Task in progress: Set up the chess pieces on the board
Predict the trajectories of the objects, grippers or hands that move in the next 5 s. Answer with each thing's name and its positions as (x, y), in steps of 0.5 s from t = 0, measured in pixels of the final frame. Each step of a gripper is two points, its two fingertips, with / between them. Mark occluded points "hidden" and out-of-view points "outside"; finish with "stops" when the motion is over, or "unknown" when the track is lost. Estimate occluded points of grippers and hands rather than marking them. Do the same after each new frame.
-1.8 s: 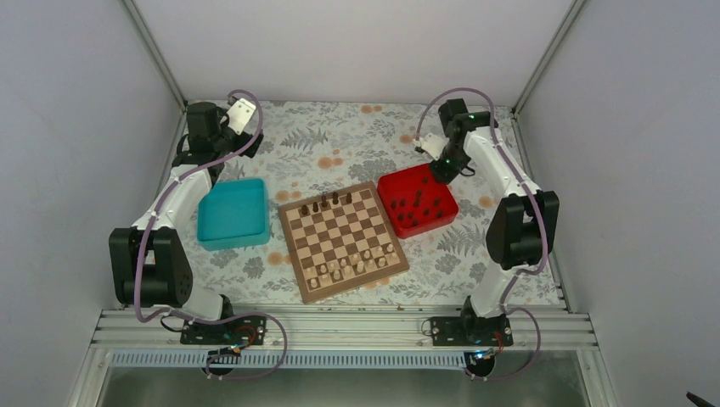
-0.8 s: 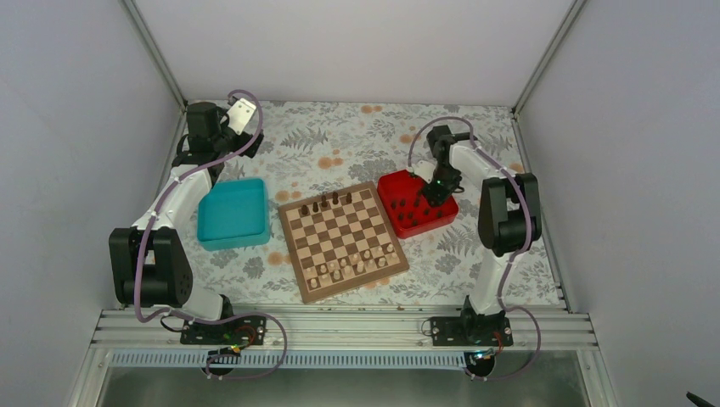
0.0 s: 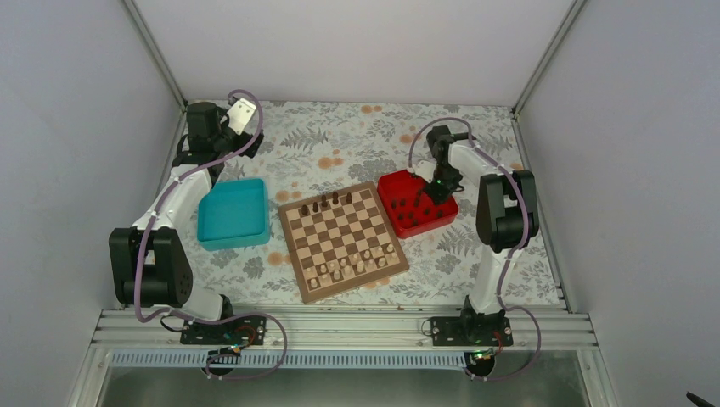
dark chess piece: (436, 201) (436, 199) hidden hidden hidden hidden (358, 195) stops
robot's right gripper: (436, 203)/(441, 198) (437, 198)/(440, 195) (427, 174)/(430, 170) (379, 179)/(381, 176) (358, 191)/(360, 187) (357, 195)/(358, 191) (356, 196)/(360, 185) (350, 195)/(354, 183) (346, 199)/(349, 188) stops

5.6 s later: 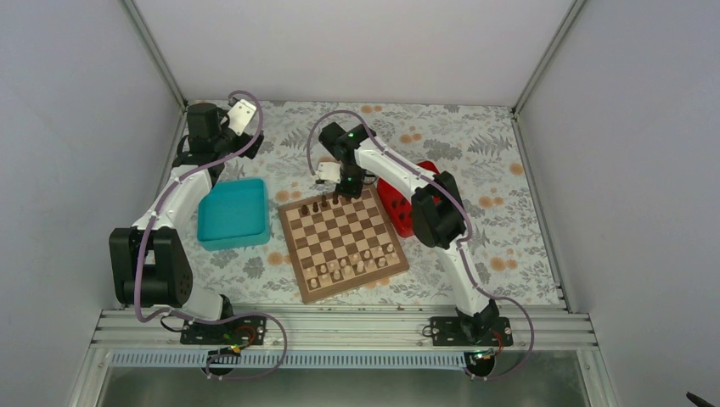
robot's right gripper: (349, 196)/(350, 193) (347, 194)/(348, 192) (347, 196)/(347, 193) (345, 200)/(347, 192) (356, 189)/(360, 177) (388, 181)/(394, 172) (420, 192)/(427, 183) (418, 200)/(425, 192) (416, 201)/(422, 194) (416, 202)/(419, 199) (415, 189)/(417, 186)

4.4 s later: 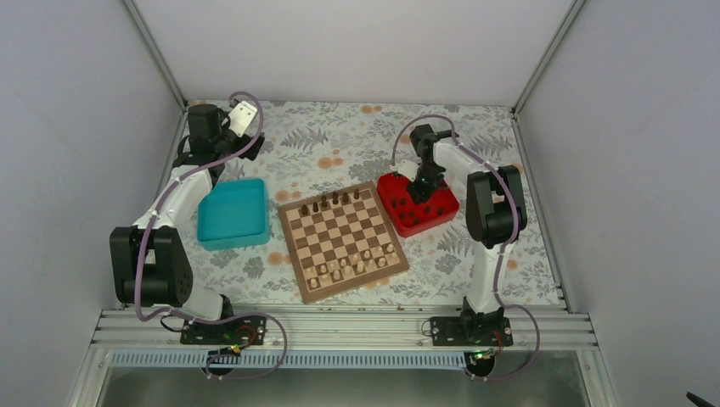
robot's right gripper: (416, 202)/(420, 198) (417, 196)/(418, 194) (387, 165)/(389, 162) (311, 191)/(312, 187) (297, 212)/(297, 208) (292, 213)/(292, 209) (294, 215)/(293, 211) (294, 214)/(294, 210) (294, 215)/(294, 210) (292, 216)/(292, 205) (291, 210)/(291, 198)

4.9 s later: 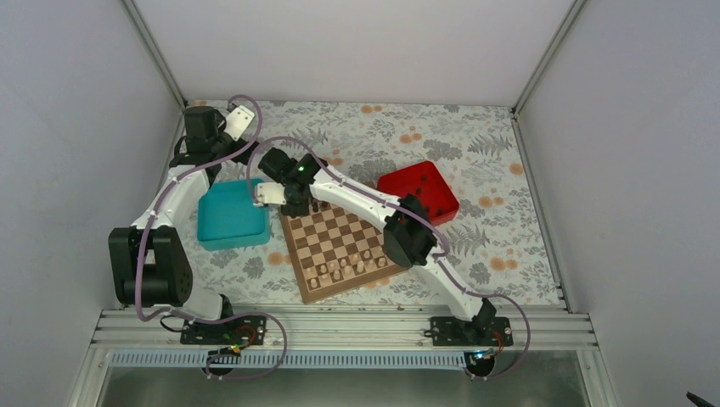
dark chess piece: hidden hidden (394, 203) (394, 203) (394, 203) (394, 203) (394, 203) (394, 203) (397, 199) hidden (367, 193)
robot's right gripper: (291, 211)/(291, 199) (294, 209)/(295, 195) (401, 147)/(409, 135) (408, 192)/(412, 183) (402, 198)/(403, 189) (399, 202)/(399, 194) (397, 205)/(396, 198) (392, 205)/(392, 199) (396, 200)/(396, 197) (383, 179)/(383, 176) (365, 194)/(365, 191)

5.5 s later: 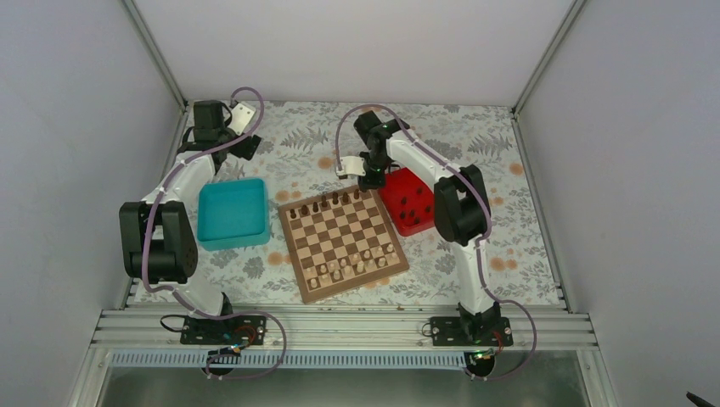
robot's right gripper: (363, 189)/(362, 186) (364, 190)/(364, 187) (364, 193)/(364, 189) (368, 195)/(368, 185) (400, 173)/(402, 162) (406, 193)/(408, 184) (403, 197)/(405, 188) (403, 199)/(405, 191) (402, 202)/(403, 198) (397, 183)/(398, 181) (320, 186)/(319, 184)

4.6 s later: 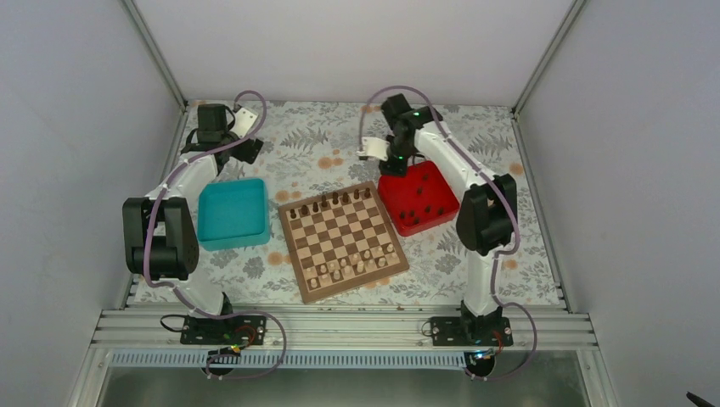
robot's right gripper: (382, 174)/(383, 171) (308, 201)/(308, 199) (295, 227)/(295, 224) (295, 229)/(294, 226) (295, 226)/(295, 224) (295, 224)/(295, 221) (296, 226)/(294, 219) (294, 208)/(293, 199) (395, 150)/(399, 138) (420, 186)/(424, 177) (417, 188)/(422, 179)

